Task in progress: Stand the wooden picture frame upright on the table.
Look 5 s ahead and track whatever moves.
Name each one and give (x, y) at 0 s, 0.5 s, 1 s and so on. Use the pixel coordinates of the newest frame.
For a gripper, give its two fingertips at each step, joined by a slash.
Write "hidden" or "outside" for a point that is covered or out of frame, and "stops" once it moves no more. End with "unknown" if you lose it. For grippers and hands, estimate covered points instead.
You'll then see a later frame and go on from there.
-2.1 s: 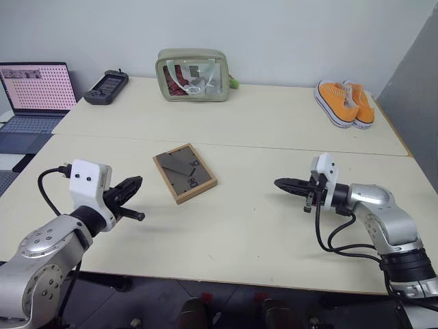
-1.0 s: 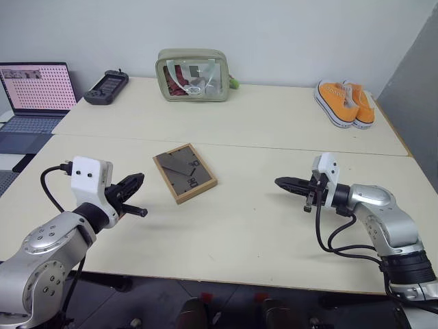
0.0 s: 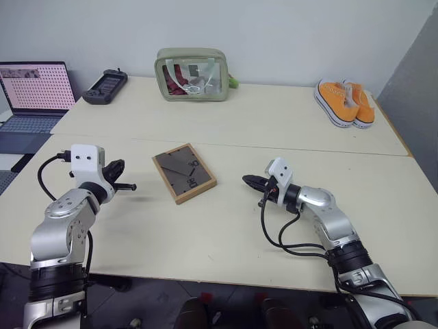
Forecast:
wooden picture frame: (185, 173) (185, 173) (195, 171) (212, 167) (217, 166) (224, 166) (236, 169) (253, 175) stops
left gripper: (122, 160)/(124, 161) (134, 160)/(136, 162) (162, 156)/(163, 158) (186, 156)/(187, 158) (192, 156)/(194, 158) (199, 157)/(201, 159) (212, 164)/(214, 166) (225, 174)/(227, 176) (210, 177)/(211, 179) (212, 177)/(211, 179) (211, 171)/(207, 175)
right gripper: (242, 178)/(244, 176) (244, 174)/(245, 172) (252, 167)/(254, 164) (257, 165)/(258, 163) (251, 172)/(252, 170) (247, 178)/(249, 176) (257, 181)/(258, 179) (271, 181)/(273, 179) (277, 182)/(278, 180) (289, 183)/(290, 181) (286, 188)/(288, 186)

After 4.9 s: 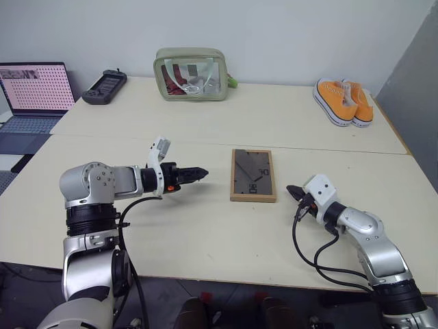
wooden picture frame: (253, 175) (253, 175) (253, 175) (248, 173) (242, 172) (238, 171) (238, 169) (243, 150) (247, 127) stops
left gripper: (208, 171)/(207, 173) (220, 171)/(208, 180) (236, 173)/(224, 181) (236, 172)/(225, 180) (236, 171)/(225, 179) (236, 170)/(225, 178) (231, 171)/(227, 175) (232, 158)/(228, 161) (233, 143)/(229, 145) (230, 145)/(228, 148) (231, 146)/(229, 149)
right gripper: (286, 188)/(287, 186) (287, 188)/(288, 186) (286, 188)/(287, 187) (275, 188)/(277, 186) (264, 187)/(266, 185) (255, 186)/(257, 184) (255, 186)/(257, 184) (268, 185)/(270, 183) (284, 182)/(285, 180) (276, 166)/(281, 163) (262, 150)/(271, 145)

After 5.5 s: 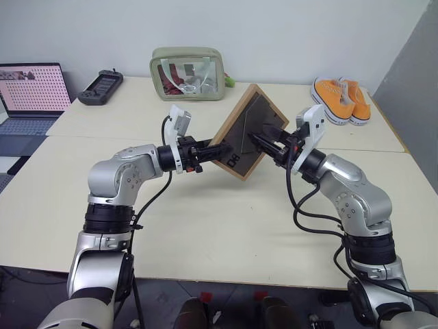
wooden picture frame: (248, 132) (248, 129) (239, 123) (231, 138) (234, 165) (239, 166) (244, 169) (247, 170) (247, 169) (244, 167) (226, 159)
left gripper: (233, 147)/(230, 150) (234, 145)/(231, 147) (225, 138)/(221, 141) (219, 148)/(216, 151) (221, 170)/(218, 173) (227, 171)/(223, 173) (231, 173)/(228, 176) (234, 175)/(230, 178) (234, 173)/(230, 177) (229, 172)/(227, 178) (203, 170)/(215, 179)
right gripper: (248, 134)/(261, 127) (252, 134)/(267, 127) (277, 154)/(289, 141) (282, 160)/(290, 146) (270, 166)/(276, 153) (264, 169)/(271, 148) (263, 173)/(264, 151) (267, 168)/(267, 148) (267, 160)/(266, 153) (263, 159)/(262, 152) (241, 159)/(244, 152)

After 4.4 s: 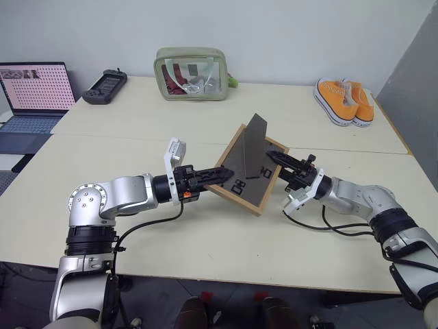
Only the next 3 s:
wooden picture frame: (247, 169) (230, 160) (212, 152) (214, 144) (222, 158) (223, 162) (224, 163)
left gripper: (234, 172)/(229, 178) (209, 170)/(217, 179) (183, 169)/(206, 180) (170, 168)/(197, 180) (171, 162)/(198, 176) (172, 156)/(200, 169) (175, 155)/(201, 168)
right gripper: (268, 159)/(266, 152) (246, 159)/(248, 152) (224, 159)/(229, 152) (219, 167)/(225, 161) (222, 182)/(228, 176) (223, 186)/(229, 180) (225, 190)/(233, 180)

